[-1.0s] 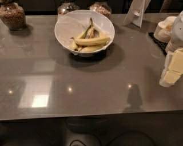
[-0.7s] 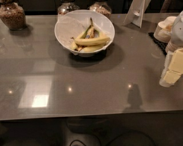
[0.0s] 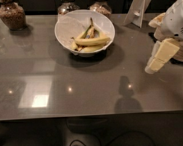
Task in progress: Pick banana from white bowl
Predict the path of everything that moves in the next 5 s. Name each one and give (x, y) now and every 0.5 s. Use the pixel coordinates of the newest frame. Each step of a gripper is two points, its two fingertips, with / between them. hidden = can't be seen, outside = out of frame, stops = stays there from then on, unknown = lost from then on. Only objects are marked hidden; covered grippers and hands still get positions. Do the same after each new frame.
robot gripper: (149, 71)/(150, 24) (124, 56)/(129, 15) (103, 46)/(108, 12) (92, 45)/(94, 12) (94, 48)/(97, 18) (97, 48)/(99, 23) (100, 48)/(101, 28) (100, 46)/(101, 31) (99, 44)/(101, 33) (98, 46)/(99, 35) (95, 46)/(95, 36)

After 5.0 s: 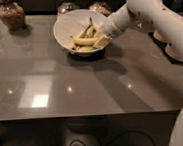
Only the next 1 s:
yellow banana: (89, 41) (89, 39) (90, 36)
robot gripper: (95, 46)/(95, 36) (93, 45)/(93, 35) (92, 42)/(93, 33)

